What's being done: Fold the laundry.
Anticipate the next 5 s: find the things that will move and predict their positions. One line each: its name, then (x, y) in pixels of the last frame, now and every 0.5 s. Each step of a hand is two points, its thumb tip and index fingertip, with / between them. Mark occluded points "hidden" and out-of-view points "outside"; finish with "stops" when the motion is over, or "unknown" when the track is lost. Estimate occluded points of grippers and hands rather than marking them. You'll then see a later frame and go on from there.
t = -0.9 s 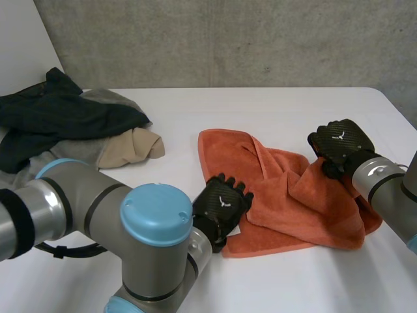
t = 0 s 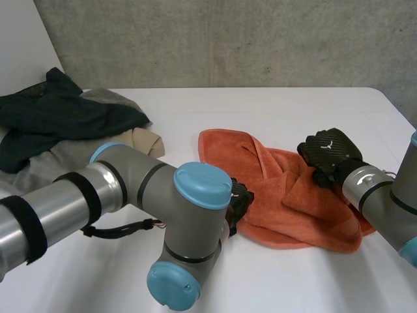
orange towel: (285, 191) (275, 169) (263, 175) (265, 170) (246, 172) (229, 151) (225, 108) (233, 136) (237, 152) stops
left black robot hand: (237, 220)/(250, 198) (185, 145)/(192, 129) (167, 138)/(173, 121) (140, 129)/(144, 112) (120, 118)/(123, 100) (109, 86)/(112, 67) (97, 26)/(98, 14) (103, 92)/(101, 79) (103, 129)/(100, 115) (98, 125)/(95, 111) (96, 124)/(94, 110)
right black robot hand: (316, 178)/(308, 164) (343, 146)/(342, 133) (325, 192)/(291, 153) (347, 139)/(337, 117) (354, 169)/(344, 128) (338, 186)/(307, 162) (356, 69)/(348, 51) (339, 147)/(330, 123) (332, 193)/(322, 167) (338, 183)/(329, 164) (339, 183)/(330, 162)

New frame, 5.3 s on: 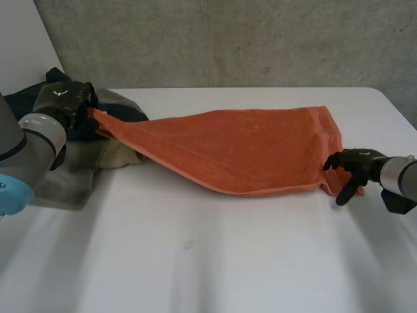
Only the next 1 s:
orange towel: (235, 150) (238, 158) (256, 189)
left black robot hand: (96, 123)/(94, 109) (98, 165)/(102, 150) (105, 190)/(113, 172)
right black robot hand: (339, 202)/(325, 168) (357, 194)/(347, 179) (395, 206)/(370, 190)

